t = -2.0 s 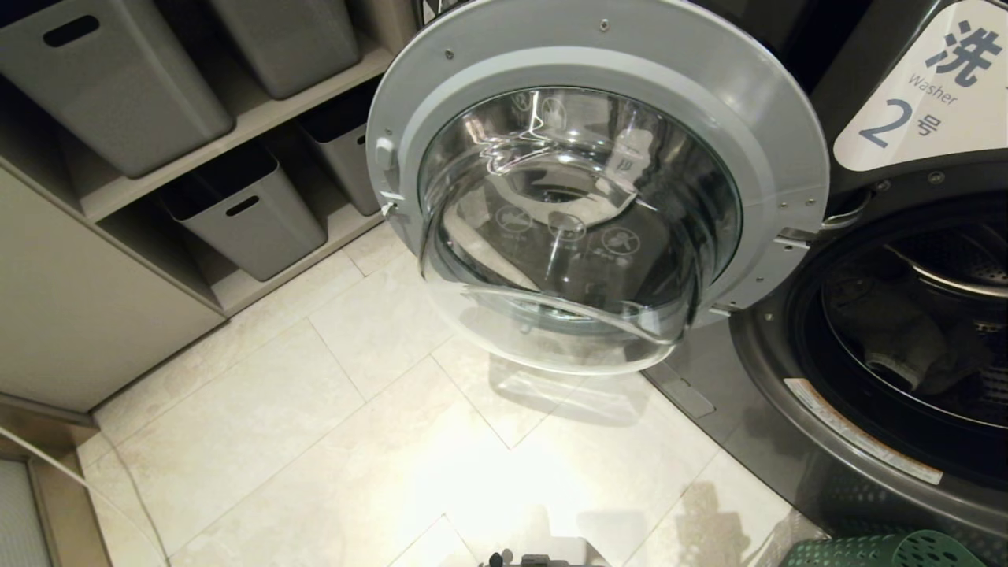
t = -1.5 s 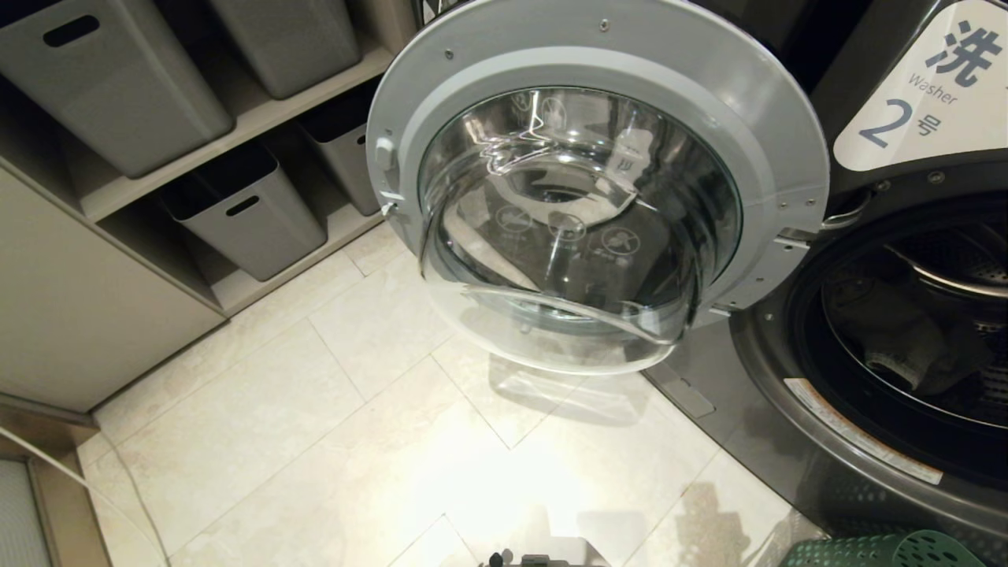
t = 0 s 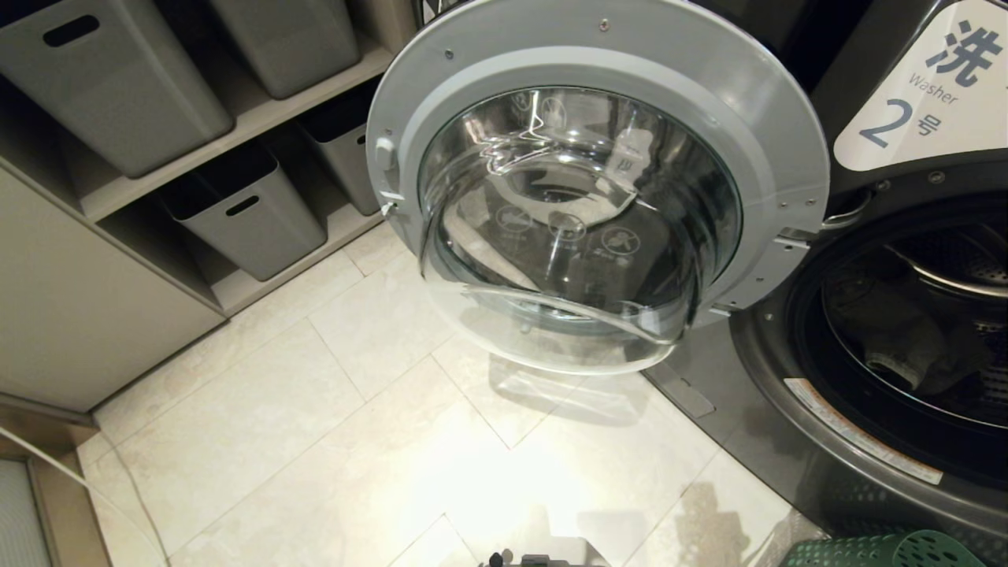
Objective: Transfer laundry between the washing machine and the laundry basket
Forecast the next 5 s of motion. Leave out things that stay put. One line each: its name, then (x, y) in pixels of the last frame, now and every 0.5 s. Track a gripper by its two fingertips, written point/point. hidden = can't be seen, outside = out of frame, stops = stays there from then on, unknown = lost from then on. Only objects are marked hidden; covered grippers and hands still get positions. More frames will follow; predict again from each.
robot's right gripper: outside outside outside outside (963, 469)/(967, 468) (911, 462)/(915, 462) (883, 435)/(886, 436) (871, 373)/(874, 373) (918, 361)/(936, 363) (897, 358)/(962, 365) (870, 328)/(944, 340)

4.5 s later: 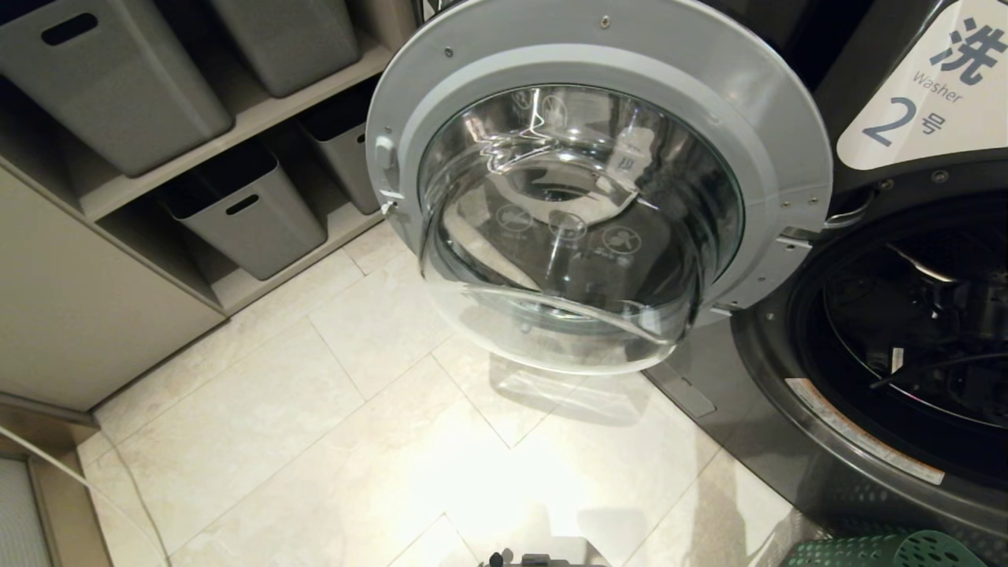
robot's right gripper: (899, 358)/(963, 364) (872, 331)/(945, 343) (880, 321)/(959, 335) (891, 327)/(973, 342) (892, 327)/(975, 343) (871, 331)/(951, 345) (852, 328)/(928, 341) (851, 326)/(927, 339) (857, 318)/(932, 333) (856, 321)/(931, 336) (856, 327)/(929, 341)

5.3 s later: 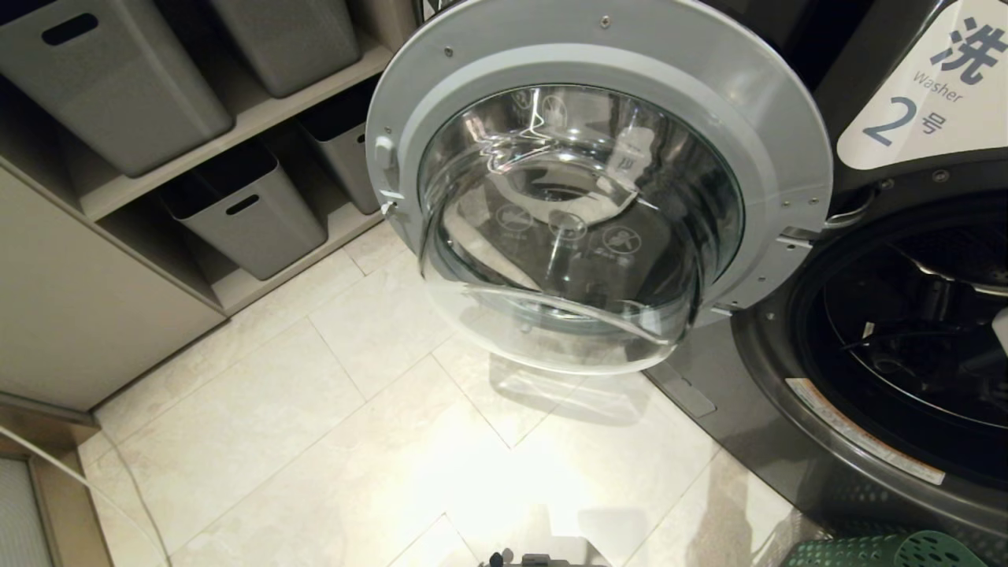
gray-green denim shorts: (910, 334) (910, 334) (910, 334) (910, 334) (910, 334) (910, 334) (913, 337) (919, 344) (929, 354) (940, 370) (942, 390)
robot's right gripper: (864, 326)/(938, 342) (870, 330)/(944, 345) (873, 329)/(948, 344) (891, 336)/(924, 342) (905, 340)/(908, 340) (907, 339)/(909, 339) (930, 339)/(933, 339) (987, 356)/(991, 356) outside outside outside

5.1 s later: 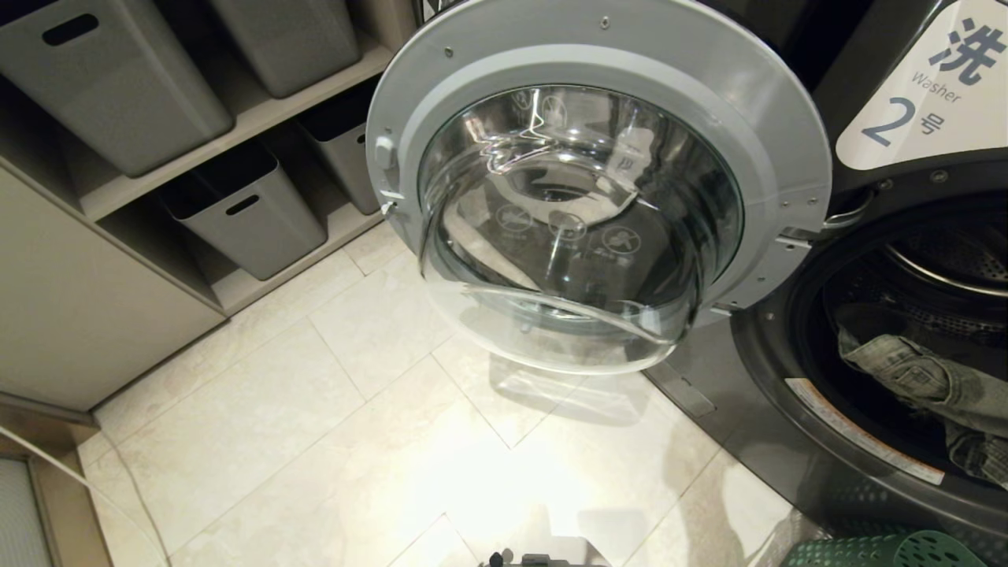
gray-green denim shorts: (942, 392) (934, 411) (928, 436) (925, 477) (942, 473) (966, 437) (964, 475) (967, 462) (954, 477) (950, 464) (961, 473)

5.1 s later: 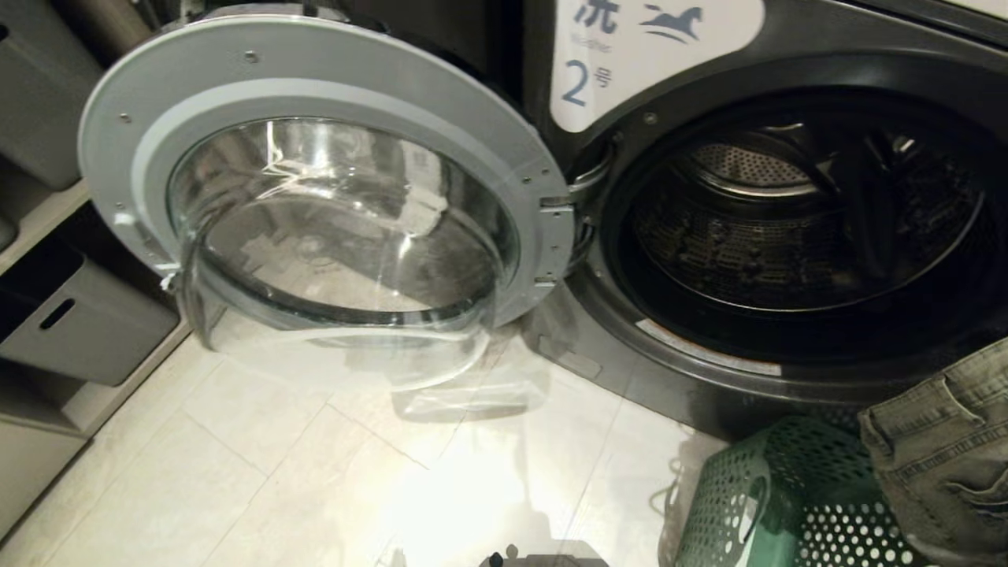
gray-green denim shorts: (964, 476) (951, 496) (919, 501) (887, 504) (859, 508) (859, 514) (862, 503) (836, 489) (800, 479) (803, 484) (740, 496)
robot's right gripper: outside outside outside outside outside outside outside (949, 466)/(953, 466) (931, 470)/(934, 470) (928, 475)/(931, 475) (917, 473)/(943, 469)

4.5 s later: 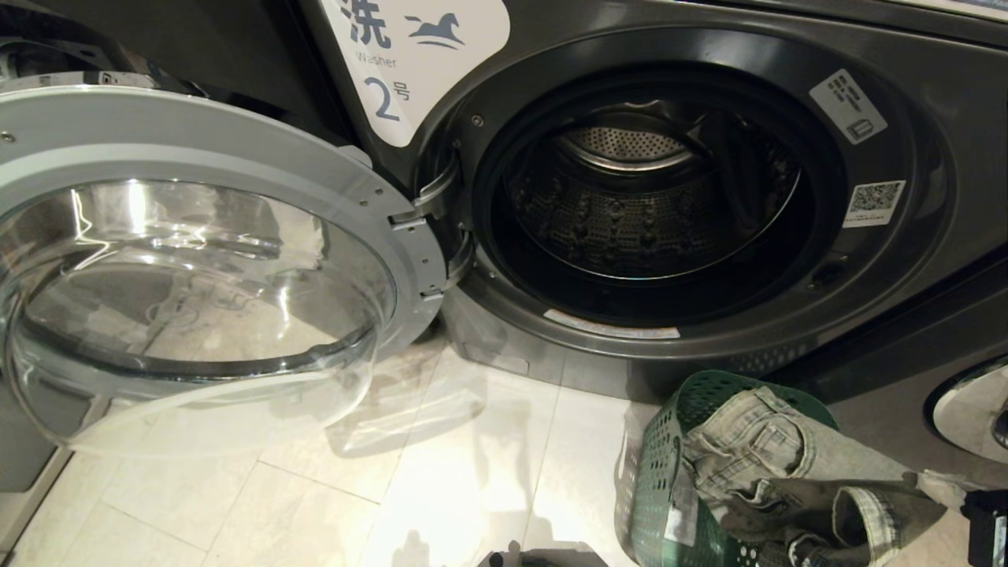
gray-green denim shorts: (803, 485) (735, 497) (725, 501) (718, 505) stops
robot's right gripper: (928, 476)/(931, 476) (914, 472)/(945, 469) (893, 491)/(962, 482) outside outside outside outside outside outside outside outside

